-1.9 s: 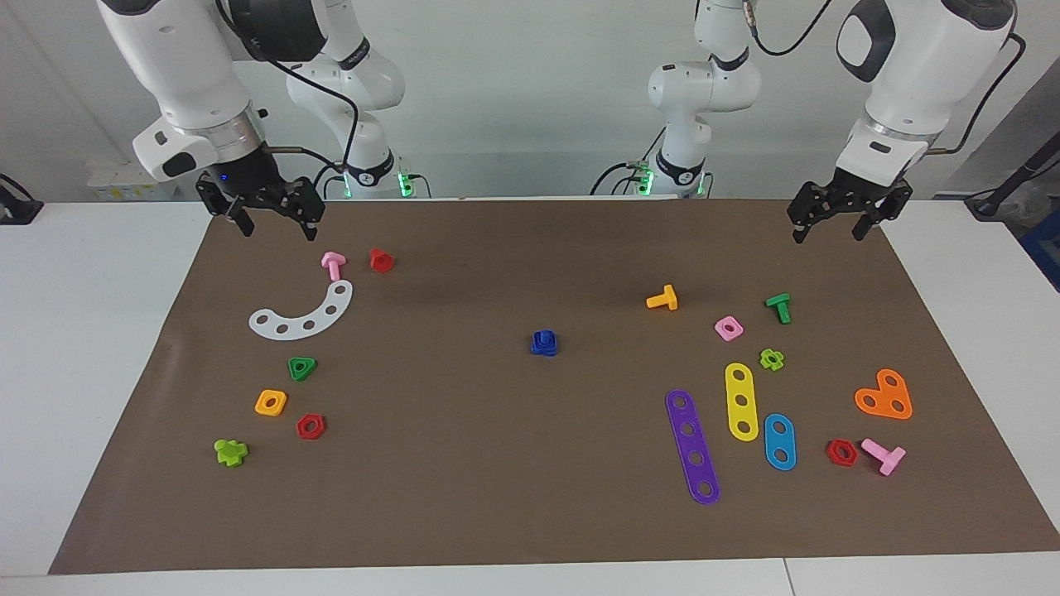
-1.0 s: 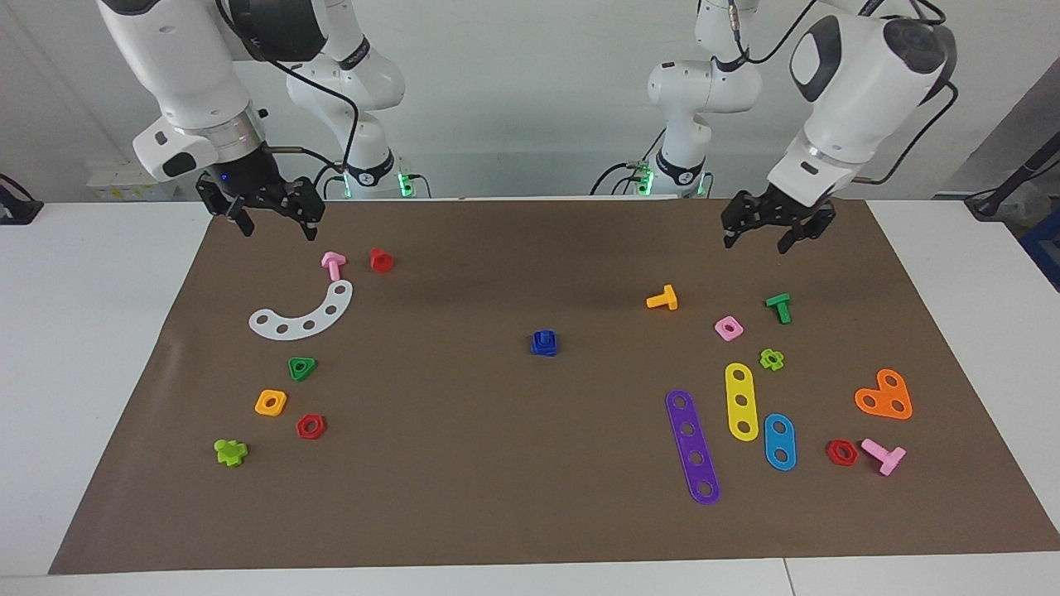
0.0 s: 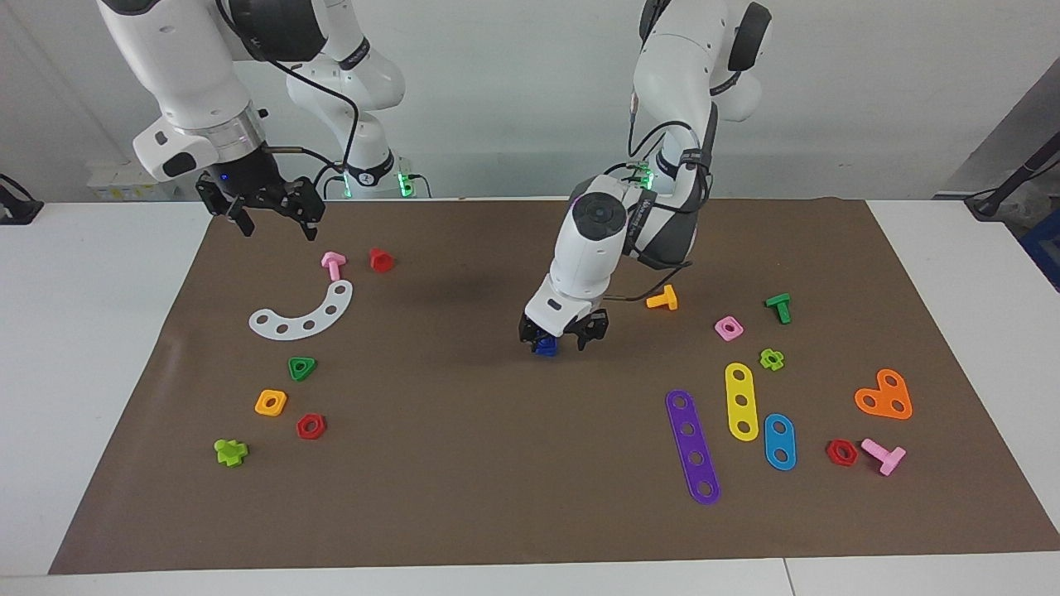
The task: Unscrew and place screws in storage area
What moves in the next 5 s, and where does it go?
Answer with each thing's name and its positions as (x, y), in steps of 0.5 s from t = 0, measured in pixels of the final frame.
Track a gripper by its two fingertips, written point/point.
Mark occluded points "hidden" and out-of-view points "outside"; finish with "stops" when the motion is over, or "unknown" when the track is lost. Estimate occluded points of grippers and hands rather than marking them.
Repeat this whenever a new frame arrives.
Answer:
blue square nut: (545, 339) (545, 339) (545, 339) (545, 338) (559, 339) (580, 339) (656, 345) (690, 349) stops
robot's left gripper: (536, 348)/(579, 346) (527, 347)/(568, 347) (525, 342)/(563, 343) (532, 342)/(558, 343) (546, 339)/(568, 338) (599, 340)/(621, 337) (668, 343)/(690, 344) (685, 346)/(708, 348) (697, 334)/(741, 337) (769, 260)/(817, 257) (805, 222)/(857, 219)
robot's right gripper: (250, 230)/(309, 235) (250, 230)/(309, 235) (250, 230)/(309, 235) (250, 230)/(309, 235) (250, 230)/(309, 235) (250, 230)/(309, 235) (250, 230)/(309, 235) (256, 236)/(314, 239) (349, 271)/(404, 274) (446, 316)/(495, 322) (503, 327)/(547, 333)

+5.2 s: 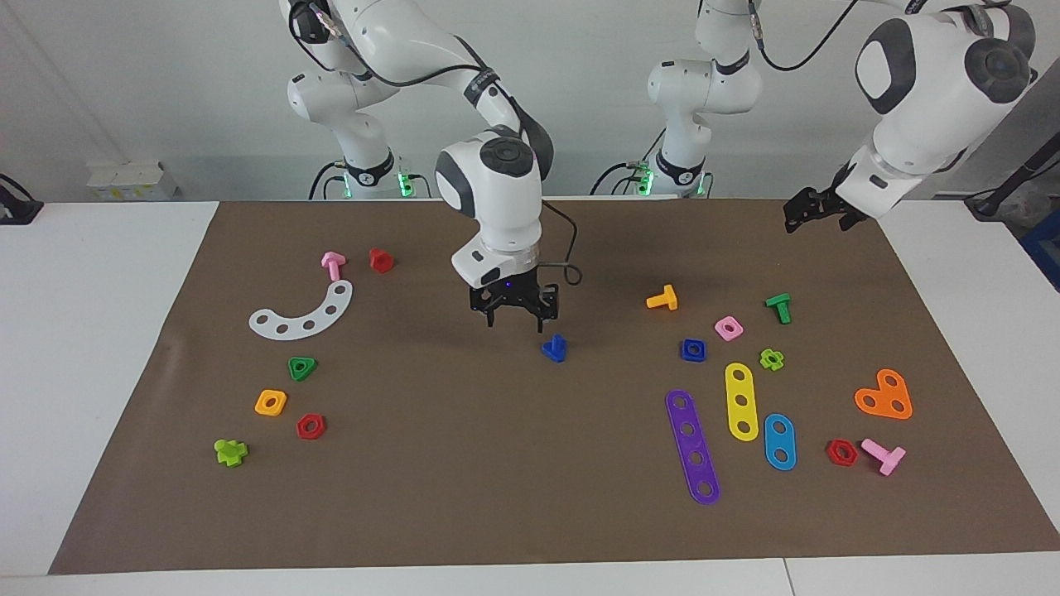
blue screw: (555, 348) (555, 348) (555, 348) (555, 348) (550, 349) (436, 368) (363, 379) (339, 380) (346, 377) stops
robot's left gripper: (816, 224)/(869, 221) (860, 224)/(909, 215) (858, 226)/(909, 219) (845, 228)/(899, 223) (830, 215)/(888, 212) (814, 229)/(872, 228) (816, 233)/(873, 231) (823, 232)/(880, 230) (820, 230)/(876, 228) (820, 229)/(876, 227) (828, 222)/(886, 220)
robot's right gripper: (518, 335)/(559, 340) (539, 345)/(574, 348) (540, 344)/(573, 347) (540, 345)/(568, 347) (544, 347)/(553, 349) (419, 364)/(428, 367) (351, 373)/(361, 375) (325, 376)/(335, 377) (336, 374)/(347, 375) (309, 366)/(348, 370) (274, 278)/(327, 287)

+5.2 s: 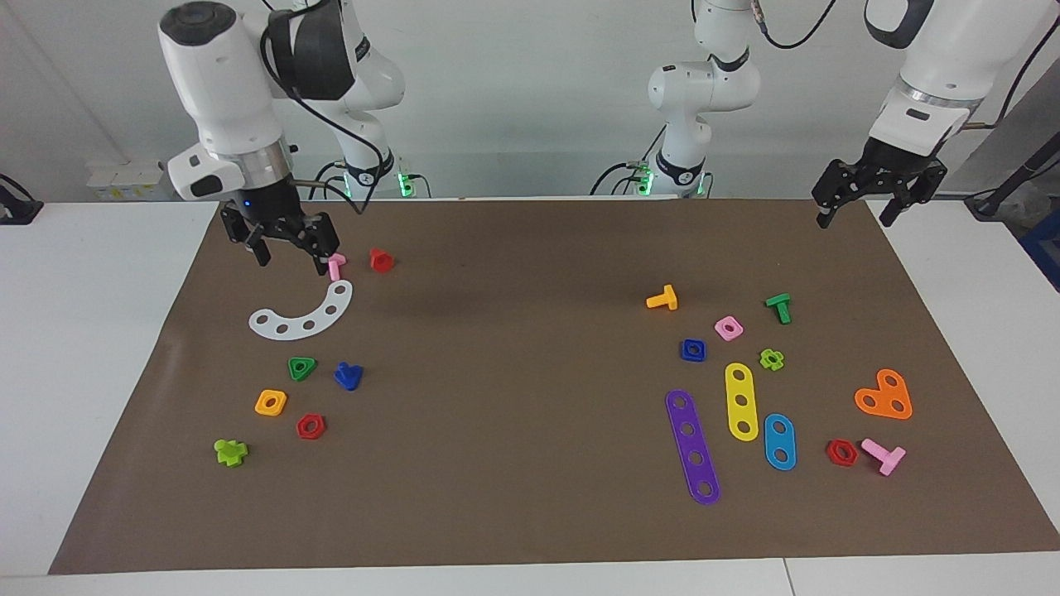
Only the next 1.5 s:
robot's right gripper: (258, 249)/(314, 259) (230, 226)/(290, 234) (237, 229)/(298, 236) (245, 230)/(305, 236)

